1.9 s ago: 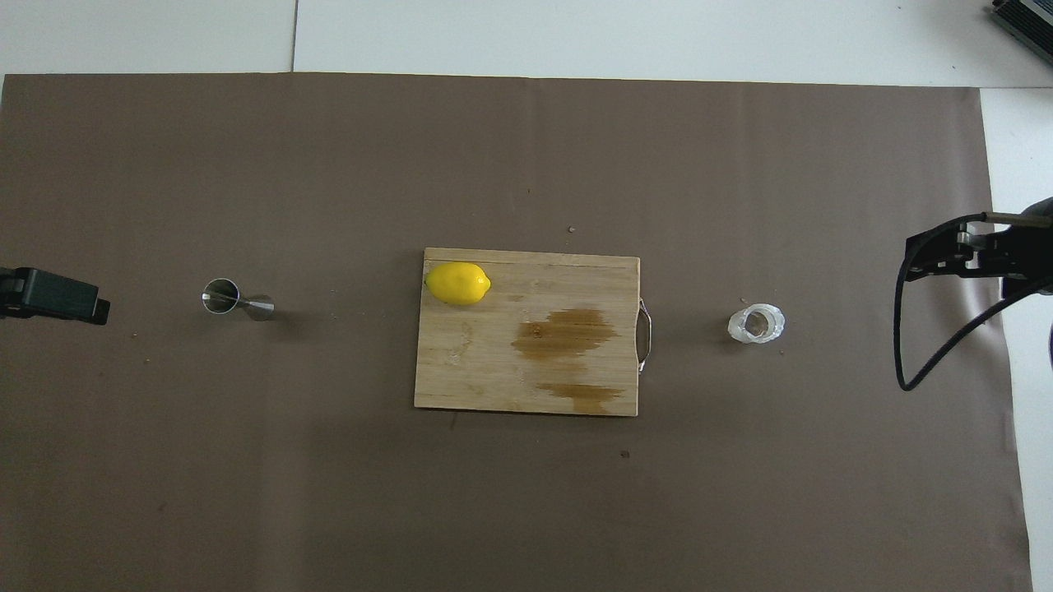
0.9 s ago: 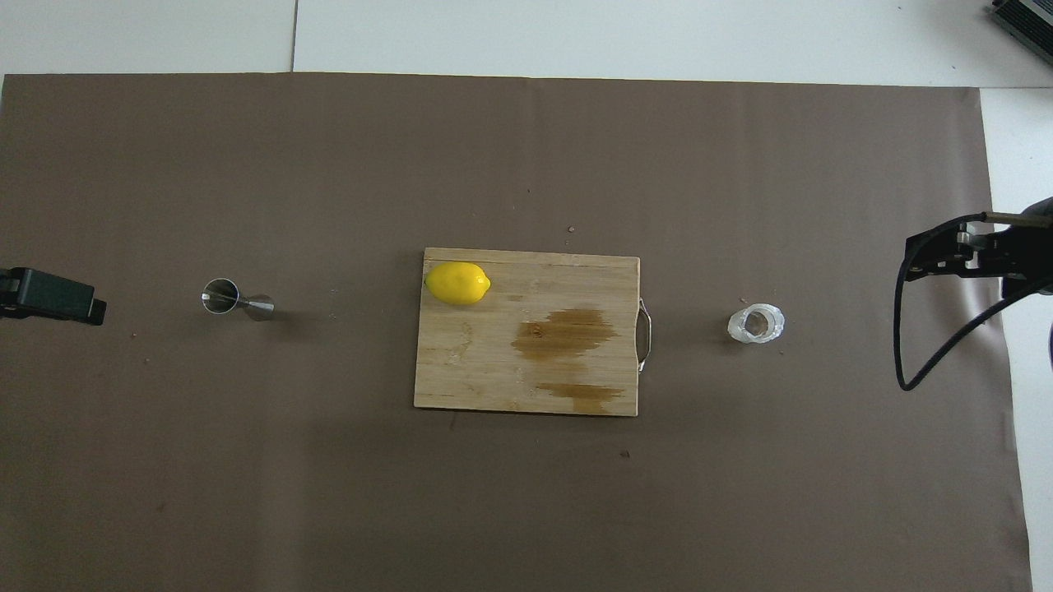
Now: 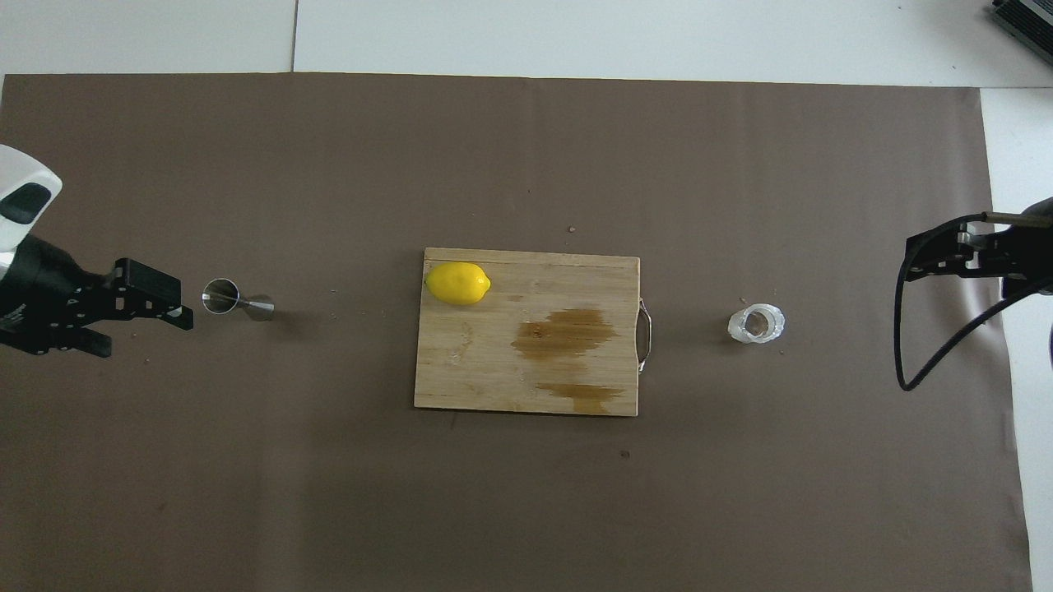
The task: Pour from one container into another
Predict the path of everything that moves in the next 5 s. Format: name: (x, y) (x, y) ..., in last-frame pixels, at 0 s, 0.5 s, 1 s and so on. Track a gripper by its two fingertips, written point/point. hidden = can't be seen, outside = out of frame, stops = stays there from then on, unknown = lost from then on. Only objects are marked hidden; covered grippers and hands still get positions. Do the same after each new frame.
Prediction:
robot's left gripper: (182, 319)/(105, 345) (241, 296)/(185, 354) (245, 298)/(198, 360) (259, 306)/(212, 365) (240, 278)/(199, 339) (226, 244)/(197, 307) (232, 258)/(201, 317) (229, 263)/(197, 321) (230, 267)/(199, 323) (235, 274)/(210, 318) (236, 278)/(215, 316)

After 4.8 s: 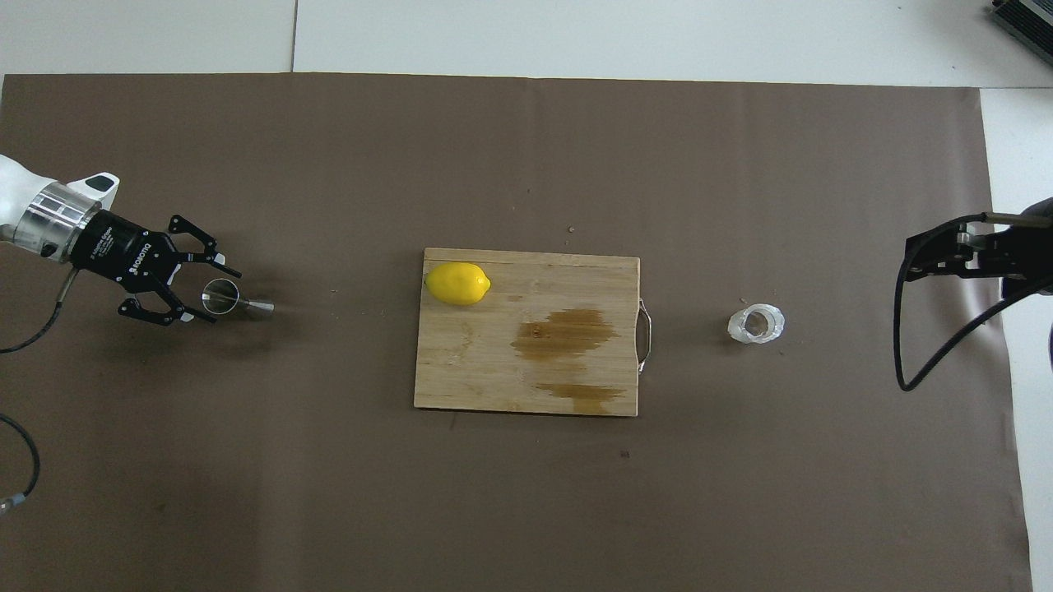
metal jigger: (235, 301) (235, 299) (237, 298) (270, 285) (345, 270) (439, 262) (525, 265) (557, 285) (553, 296) stops
robot's left gripper: (236, 276)/(213, 317) (236, 281)/(218, 313) (236, 281)/(219, 312) (263, 266)/(247, 298) (346, 252)/(329, 287) (444, 237)/(432, 274) (532, 240)/(529, 278) (560, 265)/(562, 301) (553, 277)/(555, 312) (550, 268)/(551, 328) (527, 307)/(502, 378)

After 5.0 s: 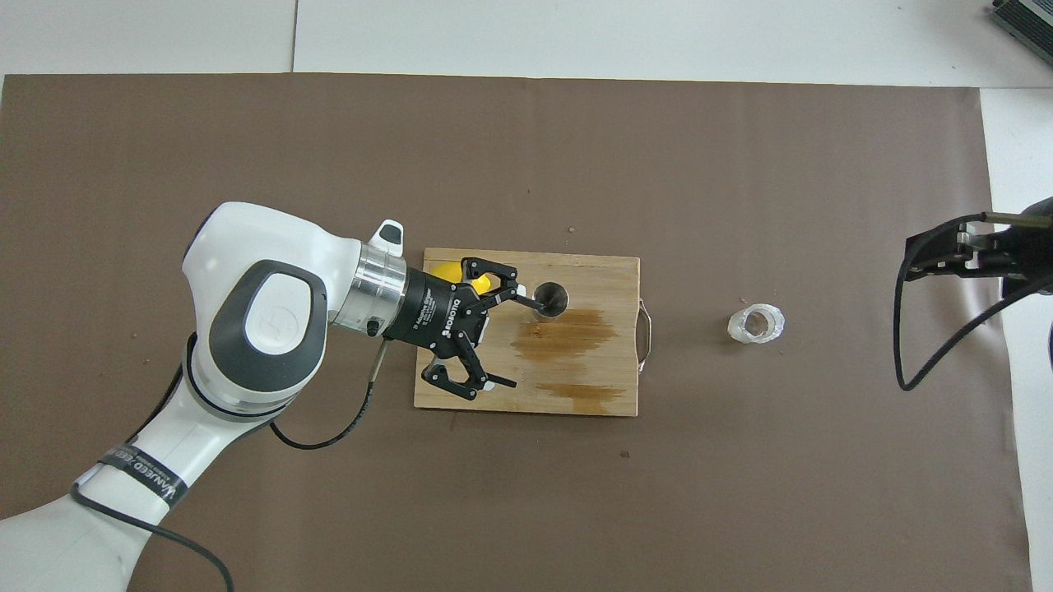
robot's left gripper: (534, 305)/(511, 376) (443, 320)/(396, 380) (409, 329)/(342, 377) (373, 337)/(294, 358) (283, 312)/(202, 329) (169, 302)/(83, 313) (135, 310)/(37, 319) (143, 309)/(48, 318) (149, 311)/(53, 319) (147, 311)/(51, 319) (145, 322)/(50, 330)
robot's right gripper: (1005, 286)/(911, 271) (1005, 286)/(911, 271) (1005, 286)/(911, 271) (1005, 286)/(911, 271) (1005, 286)/(911, 271) (1005, 286)/(911, 271) (1005, 286)/(911, 271) (1003, 289)/(910, 273) (961, 268)/(878, 278) (919, 258)/(864, 313) (855, 252)/(839, 322)

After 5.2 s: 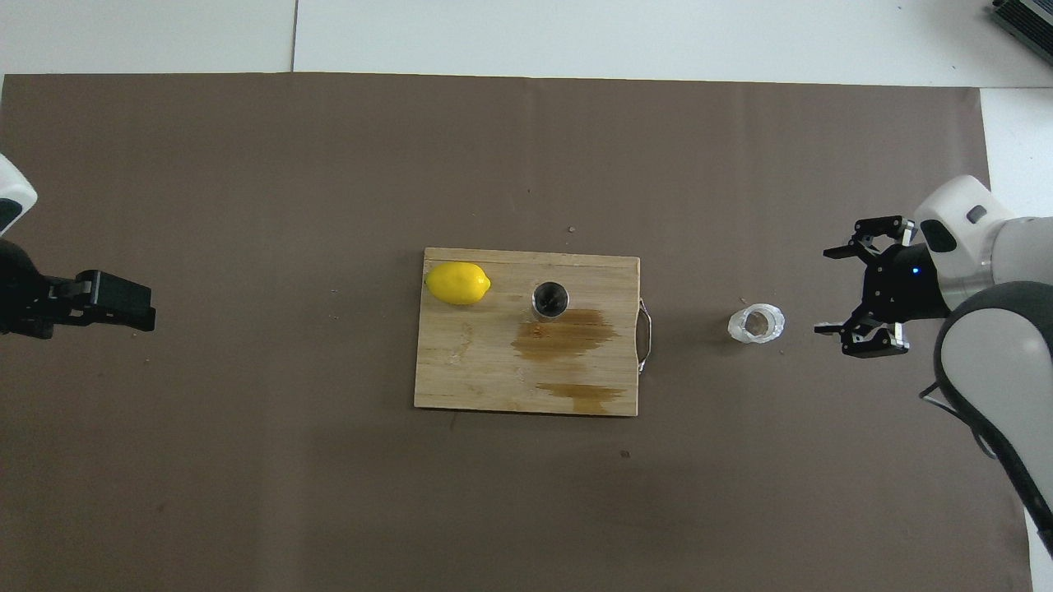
small clear glass: (757, 324) (757, 324) (757, 324) (757, 324) (757, 324) (756, 319) (738, 301) (693, 280) (640, 274) (598, 277) (578, 285)
robot's left gripper: (142, 317)/(45, 326) (149, 288)/(54, 296) stops
robot's right gripper: (827, 257)/(820, 327) (796, 257)/(804, 321) (770, 282)/(783, 342) (769, 302)/(784, 360) (746, 306)/(759, 361) (740, 309)/(746, 341) (732, 285)/(734, 316) (679, 267)/(677, 299) (629, 266)/(627, 299) (604, 265)/(601, 299) (595, 264)/(593, 299)

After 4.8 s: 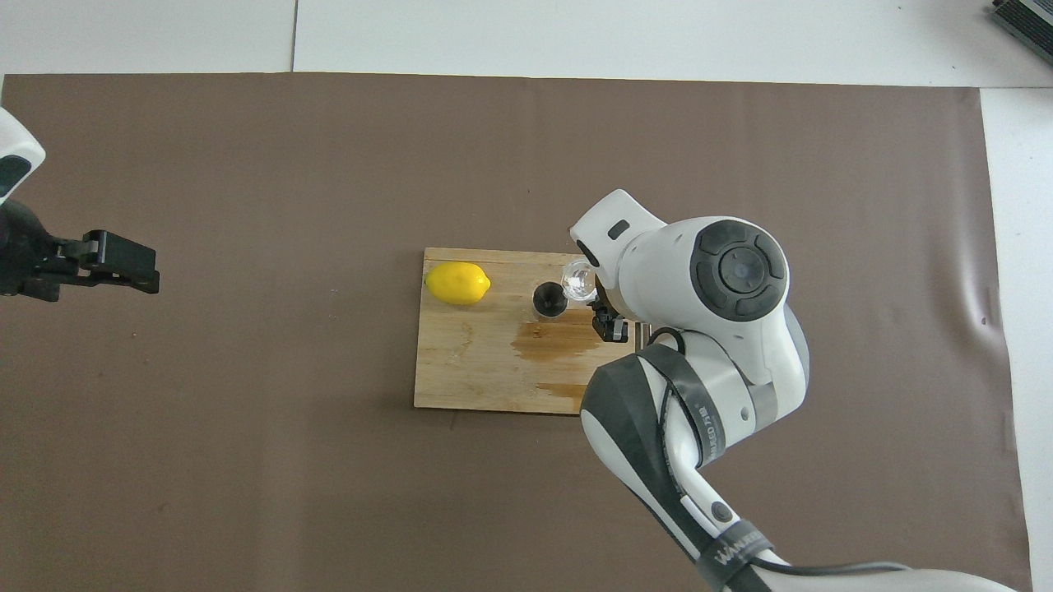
small clear glass: (581, 281) (574, 291) hidden hidden hidden hidden hidden (615, 263) (684, 276) (730, 298) (753, 315)
robot's right gripper: (596, 264)/(594, 299) (592, 264)/(593, 300) (592, 260)/(598, 295) (588, 259)/(596, 293) (584, 259)/(592, 293) (581, 258)/(586, 293) (580, 257)/(581, 292) (624, 245)/(626, 280) (682, 262)/(685, 294) (721, 287)/(724, 317) (748, 304)/(751, 334)

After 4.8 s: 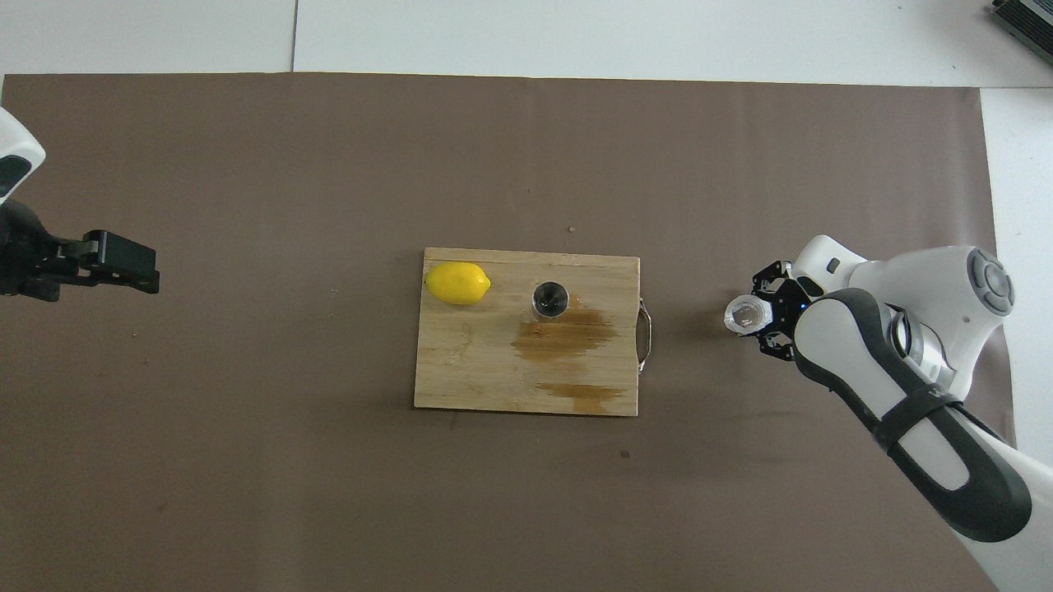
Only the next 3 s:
robot's right gripper: (739, 301)/(742, 330) (761, 299)/(766, 348) (803, 251)/(798, 312) (855, 173)/(822, 234) (863, 177)/(802, 215) (921, 214)/(839, 216) (951, 263)/(866, 244)

